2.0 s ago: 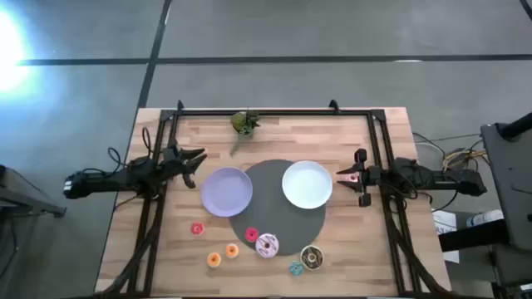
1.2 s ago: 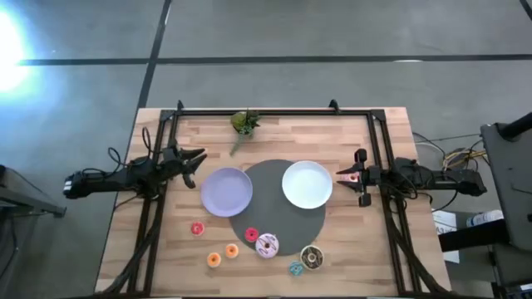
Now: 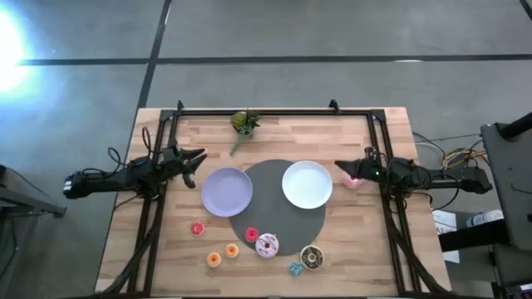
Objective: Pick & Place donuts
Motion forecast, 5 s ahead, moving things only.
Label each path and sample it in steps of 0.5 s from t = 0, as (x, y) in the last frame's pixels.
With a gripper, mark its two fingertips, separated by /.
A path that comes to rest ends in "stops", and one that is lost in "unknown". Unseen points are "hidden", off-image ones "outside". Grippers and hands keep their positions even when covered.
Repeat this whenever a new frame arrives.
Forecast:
large pink donut: (353, 178) (353, 178) (353, 178) (353, 178) (353, 178) (348, 176) (338, 172) (327, 180) hidden hidden (317, 189)
robot's right gripper: (336, 161)/(335, 161) (337, 148)/(336, 148) (344, 164)/(351, 161) (354, 172)/(364, 168) (354, 179)/(362, 172) (347, 176)/(354, 172) (340, 165)/(341, 165) (322, 181)/(322, 181) (320, 186)/(324, 179) (318, 190)/(322, 178) (320, 210)/(317, 197)

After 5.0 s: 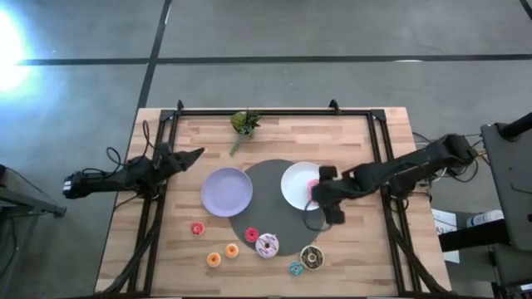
chocolate donut: (312, 257) (312, 257) hidden hidden hidden hidden hidden hidden (298, 175) stops
robot's left gripper: (204, 150)/(204, 151) (210, 159)/(210, 160) (213, 168)/(213, 169) (213, 168)/(214, 169) (213, 168)/(214, 169) (213, 168)/(214, 169) (213, 168)/(214, 169) (213, 167)/(213, 168) (215, 169)/(215, 171) (216, 175)/(216, 176) (216, 176)/(216, 178)
robot's right gripper: (319, 207)/(317, 194) (315, 240)/(312, 226) (308, 255)/(308, 241) (313, 257)/(313, 243) (312, 251)/(312, 249) (300, 185)/(301, 184) (298, 173)/(302, 166) (298, 177)/(300, 165) (289, 236)/(285, 222) (266, 245)/(265, 231) (265, 246)/(264, 235)

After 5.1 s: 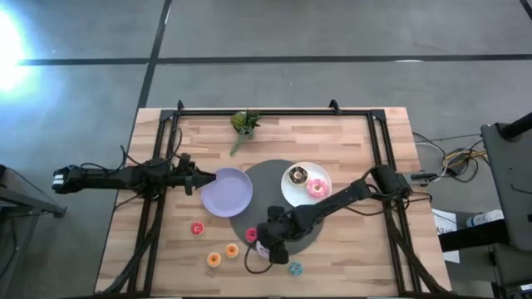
large lavender donut: (268, 246) hidden hidden hidden hidden hidden hidden hidden (300, 194) stops
small red donut: (197, 228) (197, 228) (197, 228) (197, 228) (197, 228) (197, 228) (197, 228) (197, 229) (197, 229) (205, 226) (218, 194)
robot's left gripper: (216, 176)/(216, 178) (215, 175)/(216, 177) (215, 173)/(216, 175) (215, 173)/(216, 174) (216, 179)/(216, 180) (197, 205)/(197, 205) (199, 220)/(200, 223) (198, 220)/(200, 227) (196, 222)/(197, 229) (206, 224)/(206, 224) (219, 191)/(220, 192)
robot's right gripper: (267, 244)/(267, 234) (286, 217)/(286, 216) (306, 188)/(308, 186) (301, 189)/(308, 181) (280, 208)/(281, 195) (286, 204)/(288, 193) (297, 189)/(298, 177) (305, 170)/(308, 158) (306, 171)/(308, 159) (305, 166)/(309, 155) (303, 164)/(307, 153)

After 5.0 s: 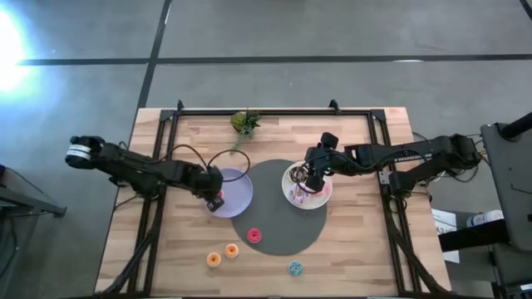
small yellow-orange donut: (214, 260) (214, 260) (214, 260) hidden hidden hidden hidden (235, 210) (238, 195) (241, 188) (242, 188)
robot's left gripper: (219, 191)/(220, 192) (211, 189)/(214, 194) (209, 240)/(210, 245) (219, 263)/(219, 269) (217, 264)/(219, 270) (216, 262)/(218, 267) (220, 251)/(220, 251) (235, 200)/(235, 200) (239, 197)/(239, 197) (241, 188)/(241, 188) (242, 192)/(242, 192)
robot's right gripper: (303, 164)/(307, 153) (302, 166)/(305, 155) (300, 168)/(303, 157) (302, 169)/(304, 157) (303, 169)/(305, 158) (303, 170)/(305, 158) (295, 180)/(295, 169) (271, 192)/(267, 180) (252, 193)/(245, 182) (248, 197)/(241, 188) (247, 193)/(241, 185)

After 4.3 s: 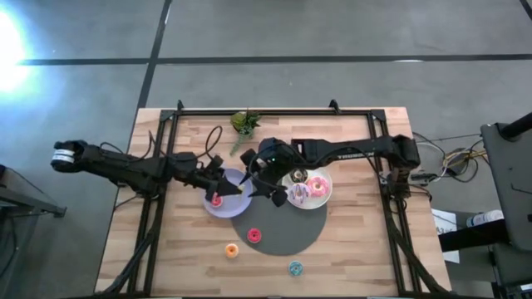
small yellow-orange donut: (240, 189) (241, 188) (243, 187) (244, 184) (243, 176) (229, 184) hidden (225, 180) stops
robot's left gripper: (241, 189)/(241, 189) (242, 192)/(242, 192) (243, 189)/(243, 189) (244, 185)/(244, 187) (223, 180)/(225, 184) (209, 178)/(212, 183) (205, 174)/(208, 179) (205, 174)/(208, 179) (206, 185)/(209, 190) (213, 202)/(214, 207) (214, 207)/(215, 212)
robot's right gripper: (248, 196)/(240, 186) (246, 193)/(241, 185) (246, 192)/(241, 185) (246, 188)/(246, 187) (248, 178)/(248, 178) (228, 184)/(228, 184) (227, 184)/(229, 181) (227, 178)/(229, 173) (248, 190)/(248, 185) (289, 232)/(290, 226) (301, 254)/(304, 245)

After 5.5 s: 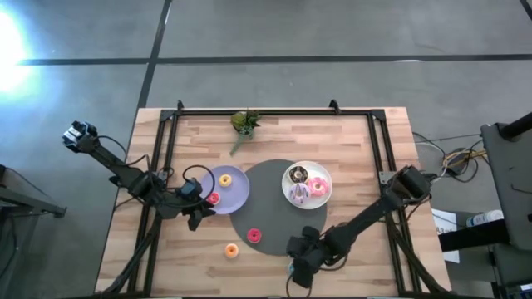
small blue donut: (295, 268) (295, 268) (289, 257) hidden hidden hidden hidden hidden hidden hidden hidden
robot's left gripper: (214, 207)/(216, 212) (214, 206)/(216, 211) (214, 206)/(216, 211) (212, 211)/(213, 216) (210, 201)/(211, 206) (208, 194)/(209, 199) (207, 191)/(209, 195) (218, 185)/(220, 187) (232, 188)/(232, 188) (238, 190)/(238, 190) (234, 190)/(234, 190)
robot's right gripper: (294, 267)/(296, 257) (296, 271)/(298, 261) (290, 255)/(290, 255) (255, 204)/(255, 203) (236, 189)/(237, 189) (239, 186)/(240, 180) (240, 188)/(240, 179) (238, 187)/(240, 178) (237, 190)/(239, 180) (238, 188)/(240, 178) (248, 192)/(248, 182)

